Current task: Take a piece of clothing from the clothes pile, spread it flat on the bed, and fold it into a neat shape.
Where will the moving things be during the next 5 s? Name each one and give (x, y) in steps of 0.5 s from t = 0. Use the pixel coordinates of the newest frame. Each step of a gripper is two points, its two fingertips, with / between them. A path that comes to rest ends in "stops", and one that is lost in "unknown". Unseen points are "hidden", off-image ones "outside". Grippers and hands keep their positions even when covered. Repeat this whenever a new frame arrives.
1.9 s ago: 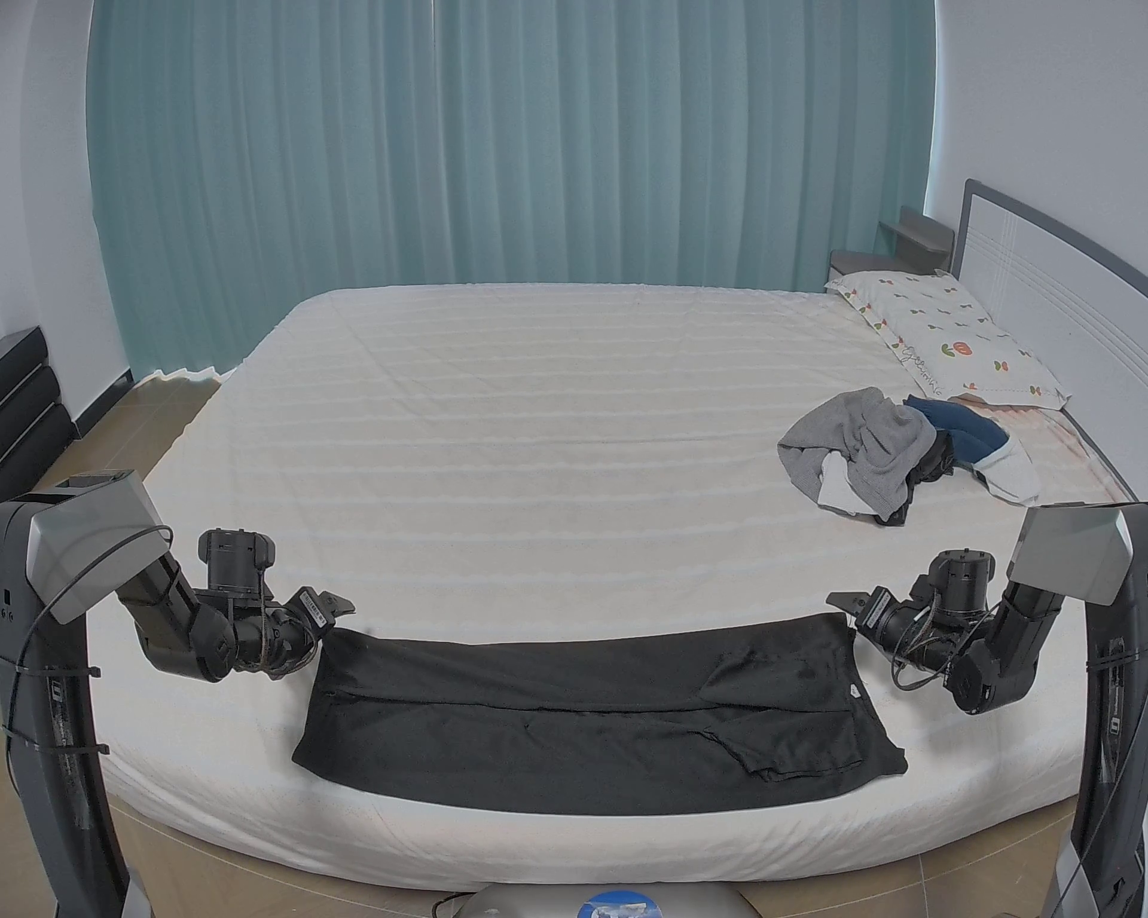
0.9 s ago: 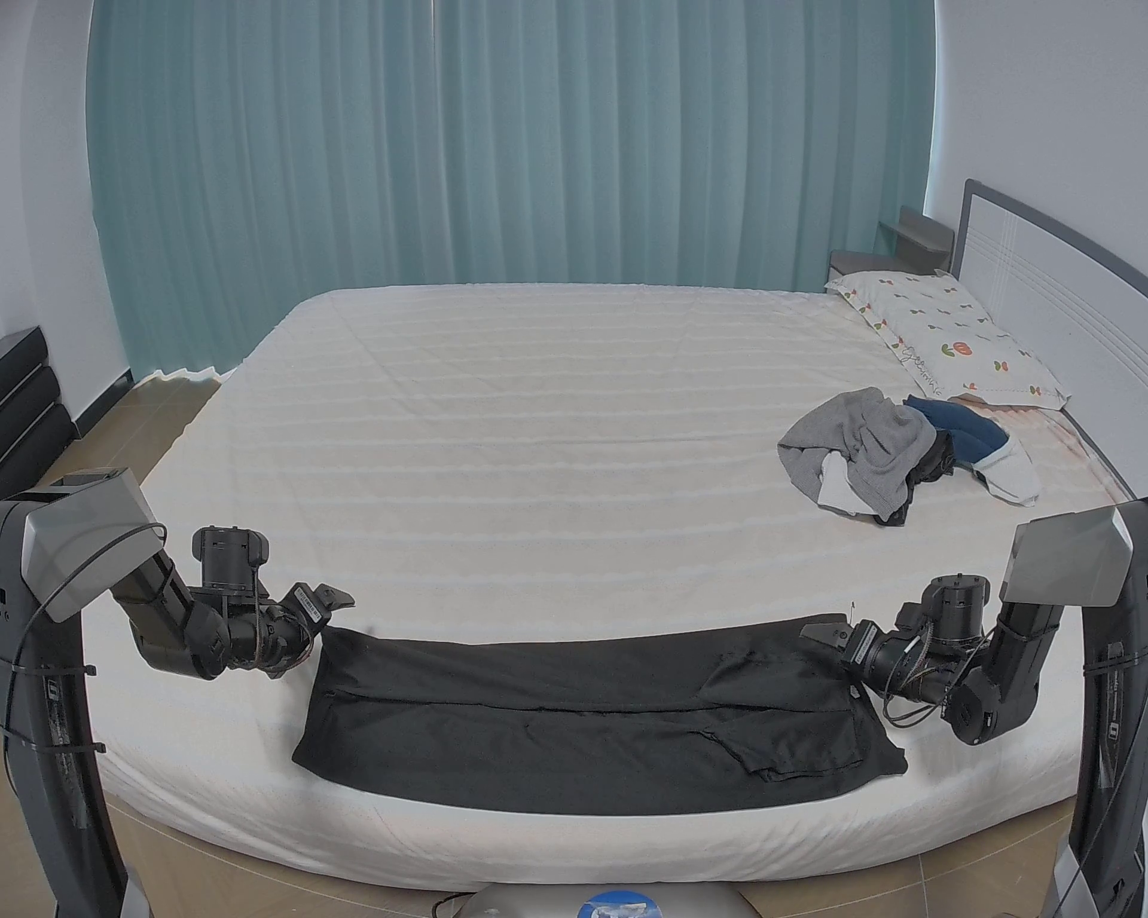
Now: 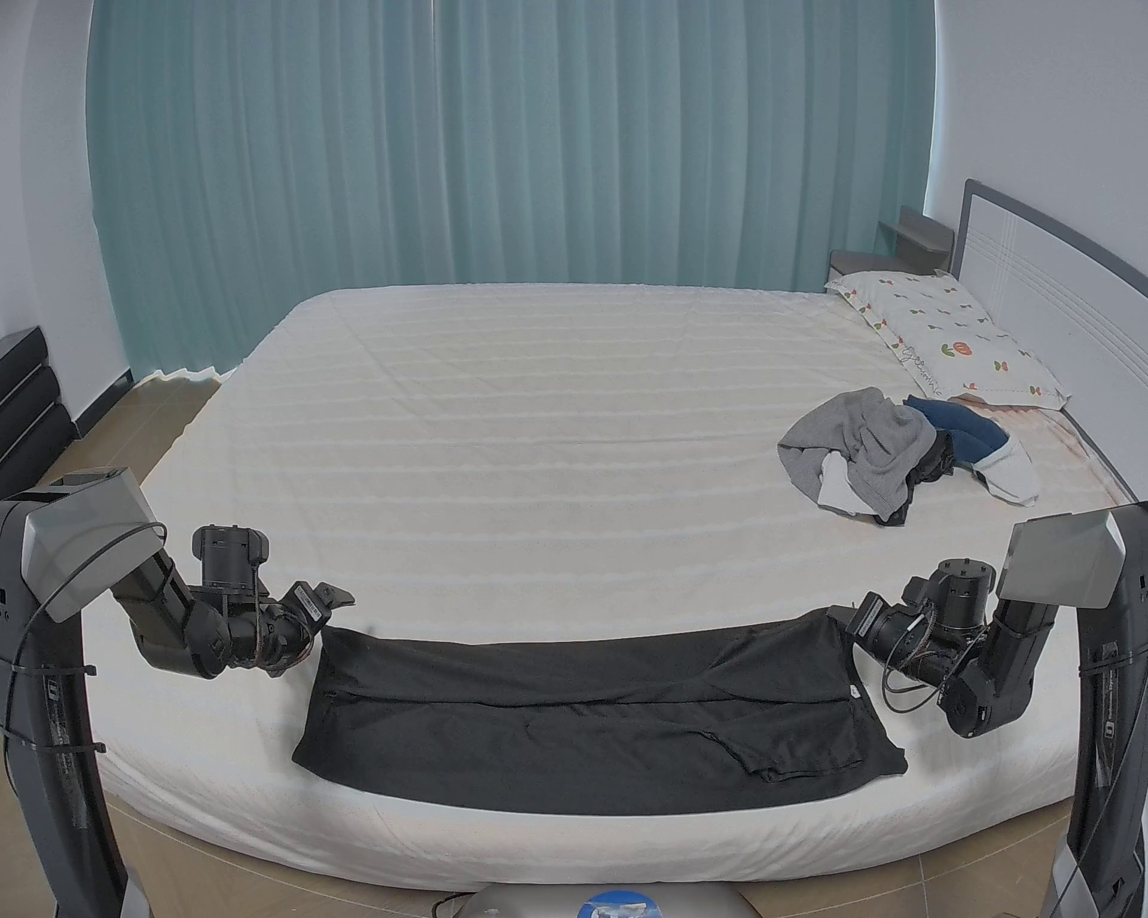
black trousers: (603, 717) (603, 719) (603, 712) (600, 695) (599, 692) (599, 692) (600, 690) (598, 682) (596, 674) (592, 668) (577, 672)
robot's left gripper: (307, 651)/(350, 602) (306, 653)/(348, 603) (306, 648)/(349, 600) (316, 647)/(370, 613) (321, 661)/(381, 639) (326, 666)/(387, 648) (352, 662)/(358, 661) (331, 641)/(336, 639) (330, 638)/(335, 636) (356, 618)/(360, 615) (378, 607)/(382, 603)
robot's right gripper: (834, 604)/(836, 606) (820, 586)/(852, 627) (848, 573)/(874, 621) stops

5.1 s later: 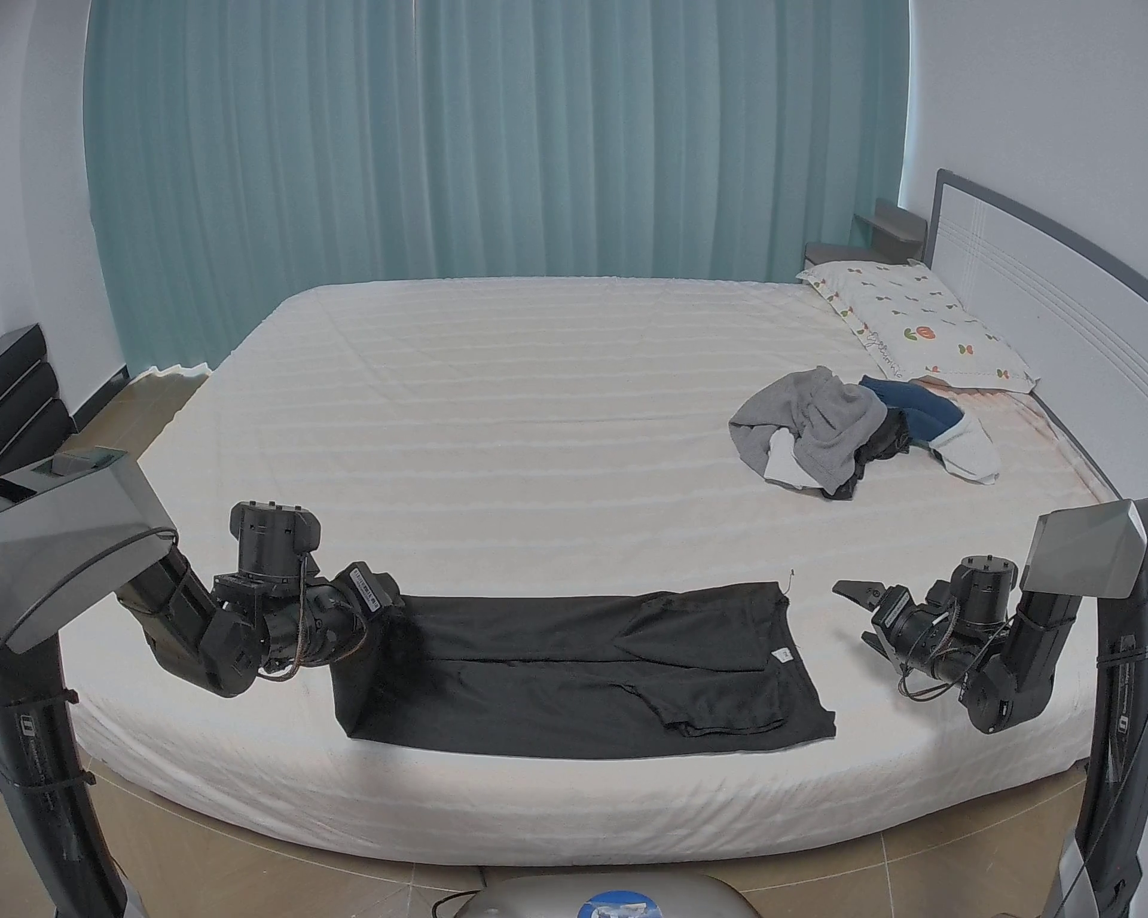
black trousers: (574, 672) (536, 676) (490, 678) (459, 682) (454, 688) (456, 687) (499, 687) (572, 686) (647, 686) (660, 689) (673, 692)
robot's left gripper: (385, 608)/(390, 604) (454, 601)/(460, 597) (510, 599)/(516, 595) (520, 624)/(550, 607) (468, 649)/(542, 600) (421, 662)/(471, 595) (383, 658)/(424, 591) stops
robot's right gripper: (842, 579)/(869, 627) (840, 588)/(867, 636) (840, 588)/(867, 636) (839, 589)/(866, 637) (837, 594)/(865, 641) (828, 600)/(857, 647) (786, 609)/(827, 651) (737, 626)/(796, 653) (713, 651)/(786, 662) (745, 668)/(820, 675) (789, 694)/(863, 693)

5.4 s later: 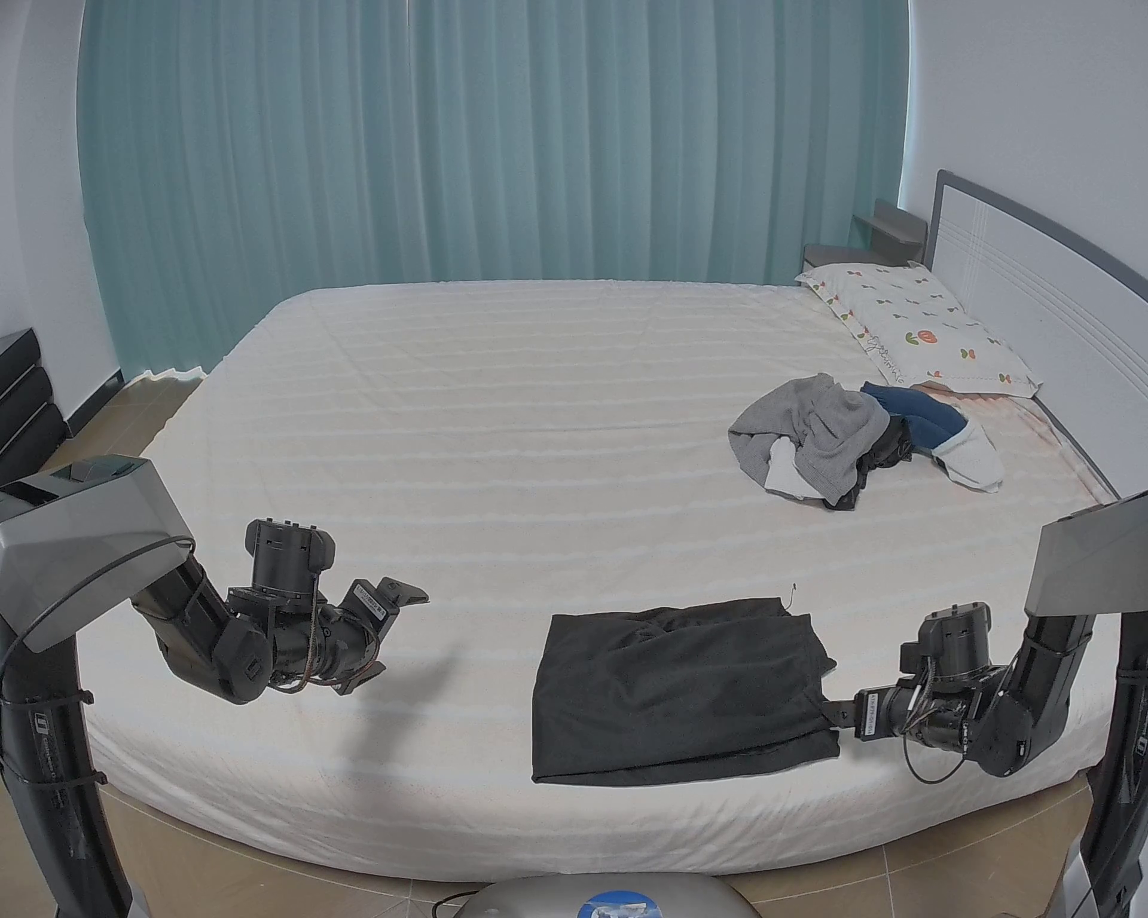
black trousers: (683, 694) (683, 694) (683, 694) (683, 694) (684, 693) (685, 692) (685, 692) (682, 676) (680, 660) stops
robot's right gripper: (836, 696)/(905, 686) (839, 628)/(898, 643) (787, 592)/(832, 625) (788, 602)/(815, 622) (810, 578)/(812, 580) (801, 572)/(817, 590) (806, 625)/(843, 655) (807, 657)/(847, 677) (822, 675)/(824, 677) (840, 690)/(843, 690) (826, 674)/(863, 681)

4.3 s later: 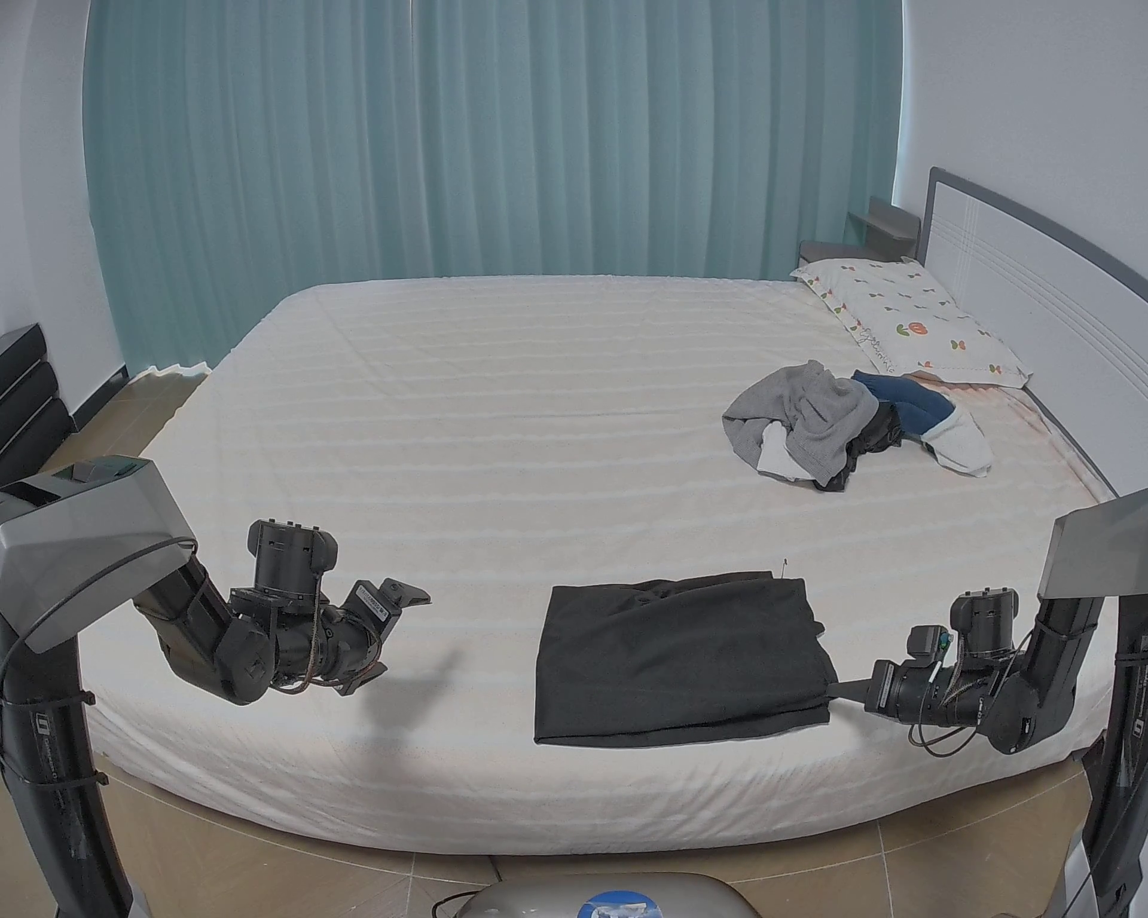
black trousers: (680, 660) (684, 660) (685, 660) (689, 683) (691, 694) (691, 695) (692, 694) (692, 696) (692, 688) (691, 672) (689, 656)
robot's right gripper: (832, 684)/(834, 685) (841, 692)/(847, 693) (822, 637)/(861, 660) (798, 597)/(834, 634) (793, 587)/(825, 621) (814, 588)/(816, 590) (820, 584)/(822, 586) (809, 576)/(837, 612) (808, 650)/(853, 674) (822, 666)/(851, 678) (848, 684)/(851, 685)

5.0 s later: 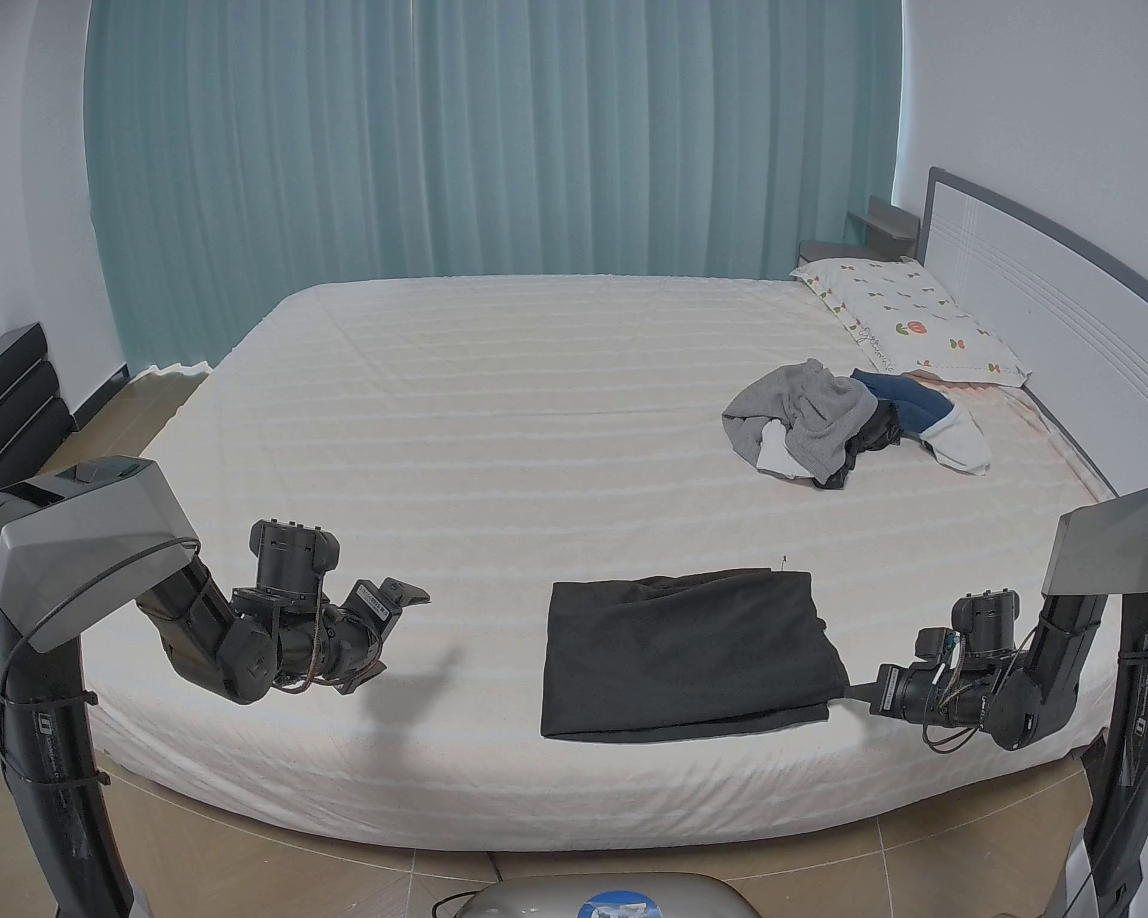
black trousers: (689, 656) (689, 656) (689, 656) (656, 659) (601, 663) (579, 667) (579, 669) stops
robot's left gripper: (384, 665)/(426, 600) (384, 665)/(426, 600) (384, 663)/(425, 598) (411, 656)/(455, 591) (400, 646)/(452, 592) (403, 653)/(461, 612) (420, 669)/(481, 632) (447, 656)/(452, 654) stops
robot's right gripper: (848, 684)/(851, 685) (856, 696)/(858, 697) (836, 655)/(883, 671) (839, 601)/(873, 641) (826, 604)/(859, 646) (822, 606)/(855, 648) (821, 607)/(854, 648) (821, 607)/(854, 649) (821, 607)/(854, 649) (814, 611)/(848, 653) (784, 617)/(819, 661)

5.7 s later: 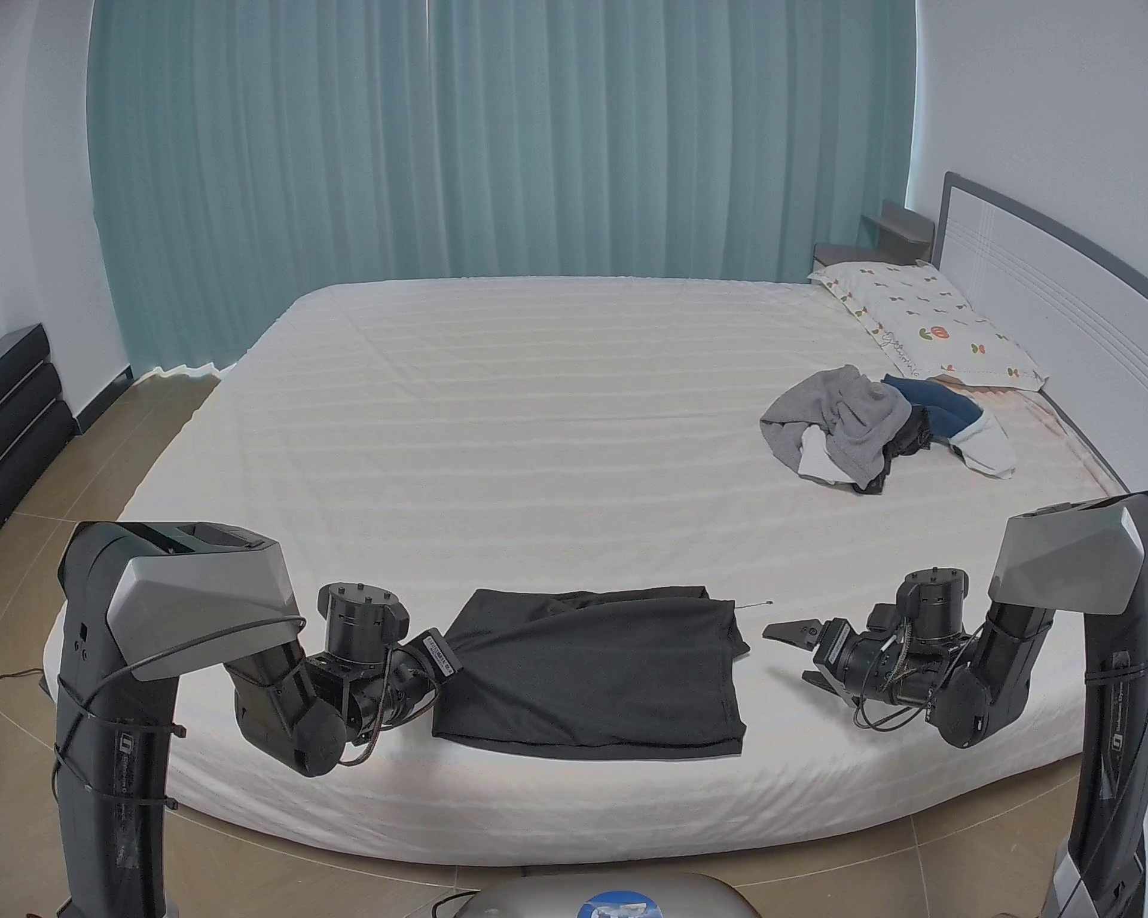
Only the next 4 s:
robot's left gripper: (440, 656)/(444, 653) (440, 656)/(444, 653) (441, 656)/(445, 653) (413, 675)/(473, 635) (413, 674)/(472, 635) (413, 675)/(473, 635) (412, 659)/(464, 611) (367, 630)/(412, 573) (304, 582)/(365, 534)
robot's right gripper: (767, 625)/(804, 667) (742, 623)/(782, 667) (734, 624)/(775, 667) (732, 628)/(773, 671) (732, 629)/(772, 672) (731, 629)/(772, 672) (736, 626)/(776, 669) (750, 599)/(793, 639) (774, 581)/(833, 609)

